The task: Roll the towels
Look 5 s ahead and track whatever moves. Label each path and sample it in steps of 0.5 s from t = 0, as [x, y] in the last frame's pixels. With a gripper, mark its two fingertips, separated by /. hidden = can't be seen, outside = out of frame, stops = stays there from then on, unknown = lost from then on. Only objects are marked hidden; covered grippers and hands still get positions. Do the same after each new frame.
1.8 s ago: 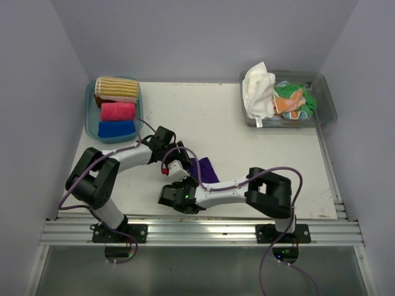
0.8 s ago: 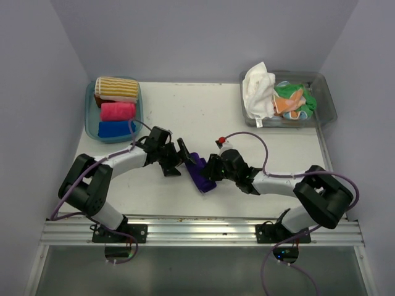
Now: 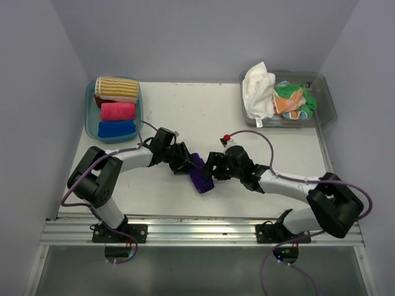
purple towel: [201, 173] hidden hidden hidden [199, 173] [199, 173] [196, 165] [190, 149] [153, 118] [118, 105] [114, 108]
robot's left gripper: [191, 172]/[198, 167] [191, 172]/[198, 167] [191, 172]/[198, 167] [186, 172]/[199, 164] [188, 173]/[200, 164] [191, 173]/[203, 165] [200, 171]/[204, 168] [186, 151]/[190, 148] [135, 109]/[138, 105] [115, 107]/[117, 102] [112, 111]/[113, 106]
robot's right gripper: [199, 173]/[211, 173] [186, 182]/[201, 171] [197, 181]/[204, 175] [203, 176]/[206, 174] [202, 177]/[205, 175] [202, 177]/[205, 175] [197, 179]/[211, 172] [215, 159]/[234, 155] [222, 166]/[241, 163] [214, 173]/[232, 168] [211, 174]/[229, 170]

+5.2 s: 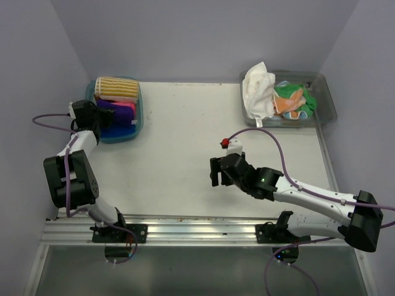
robot's left gripper: [113, 115]/[114, 111] [112, 122]/[113, 116] [111, 118]/[112, 113] [112, 115]/[112, 111] [111, 110]/[111, 106] [112, 122]/[113, 115] [110, 128]/[114, 108] [102, 120]/[108, 99] [109, 99]/[125, 83] [154, 130]/[175, 125] [157, 140]/[177, 137]
robot's right gripper: [211, 175]/[229, 170] [211, 175]/[229, 170] [211, 175]/[229, 171] [210, 176]/[228, 172] [210, 177]/[227, 172] [210, 177]/[227, 172] [210, 176]/[227, 172] [210, 176]/[227, 172] [244, 144]/[263, 147] [282, 107]/[297, 117] [289, 108]/[292, 111]

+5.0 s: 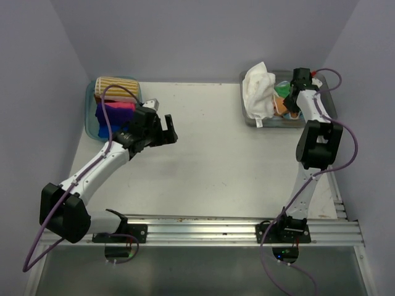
orange polka-dot towel: [289, 105] [300, 96] [286, 116] [231, 183] [219, 197] [217, 192] [217, 182] [219, 180] stops
robot's left gripper: [157, 140]/[177, 137] [162, 145]/[181, 143] [141, 131]/[160, 125] [137, 131]/[156, 125] [158, 166]/[176, 164] [161, 172]/[177, 169] [173, 154]/[188, 154] [178, 161]/[192, 160] [185, 161]/[197, 161] [186, 163]/[191, 164] [187, 152]/[187, 152]
robot's right gripper: [289, 108]/[292, 111] [317, 68]/[317, 68] [268, 57]/[268, 57] [187, 161]/[200, 157] [227, 174]/[242, 174] [239, 179]/[239, 179] [230, 156]/[235, 157] [233, 161]/[243, 163] stops

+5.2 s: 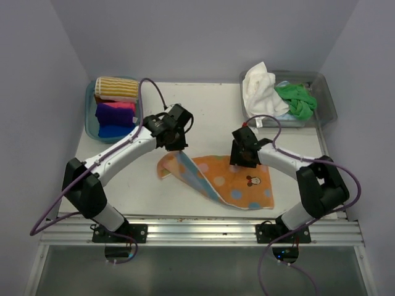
orange polka-dot towel: [221, 179] [220, 179] [212, 164] [212, 163] [212, 162] [212, 162] [212, 162] [214, 149] [218, 142] [214, 161] [213, 168]
robot's left gripper: [181, 148]/[181, 148] [170, 155]/[170, 155] [173, 137]/[173, 137] [163, 144]/[163, 144] [165, 147]/[165, 147] [164, 146]/[164, 146] [164, 147]/[164, 147] [157, 115]/[157, 115] [137, 111]/[137, 111] [126, 135]/[126, 135] [152, 145]/[152, 145]
robot's right gripper: [234, 163]/[246, 164] [246, 182]/[258, 185] [237, 160]/[249, 163] [247, 175]/[257, 182] [251, 179]/[261, 187] [253, 179]/[262, 188] [257, 182]/[257, 182] [274, 148]/[274, 148] [296, 141]/[296, 141] [293, 158]/[293, 158] [270, 150]/[270, 150]

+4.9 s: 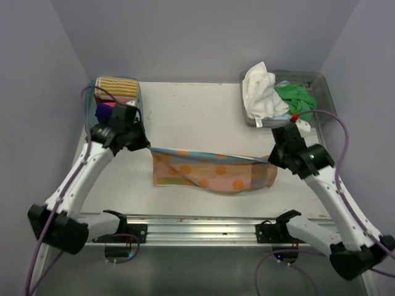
orange polka-dot towel: [213, 170] [214, 161] [214, 164] [215, 167] [215, 168] [215, 169] [215, 169] [210, 169] [200, 171] [201, 171] [216, 170]
robot's left gripper: [148, 145]/[148, 145] [155, 141]/[155, 141] [159, 144]/[159, 144] [159, 159]/[159, 159] [159, 164]/[159, 164] [150, 164]/[163, 159] [172, 163]/[176, 162] [162, 166]/[166, 164] [155, 166]/[161, 164] [155, 167]/[160, 165] [174, 170]/[179, 169]
robot's right gripper: [275, 158]/[275, 158] [267, 140]/[267, 140] [268, 153]/[268, 153] [270, 163]/[270, 163] [269, 170]/[269, 170] [265, 168]/[277, 173] [266, 167]/[270, 168] [257, 170]/[259, 171] [253, 168]/[264, 171] [256, 176]/[256, 176] [273, 170]/[273, 170]

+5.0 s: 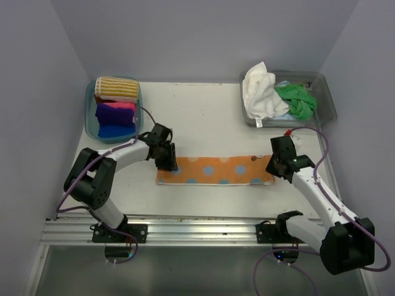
orange polka-dot towel: [215, 170] [227, 169] [218, 171] [212, 172] [209, 173] [207, 173] [206, 173] [205, 172] [204, 168] [200, 165] [200, 163]
robot's left gripper: [171, 170]/[177, 169] [194, 172]/[200, 172] [181, 151]/[187, 150] [174, 174]/[174, 174] [177, 174]/[177, 174] [179, 175]/[179, 175] [165, 161]/[165, 161] [182, 167]/[182, 167] [186, 154]/[186, 154] [190, 134]/[190, 134] [181, 144]/[181, 144]
robot's right gripper: [272, 170]/[272, 170] [272, 156]/[272, 156] [243, 148]/[244, 148] [215, 156]/[216, 156] [193, 165]/[193, 165] [187, 168]/[189, 167] [218, 154]/[222, 153] [230, 161]/[231, 161] [234, 173]/[234, 173] [217, 178]/[218, 178] [204, 182]/[205, 182]

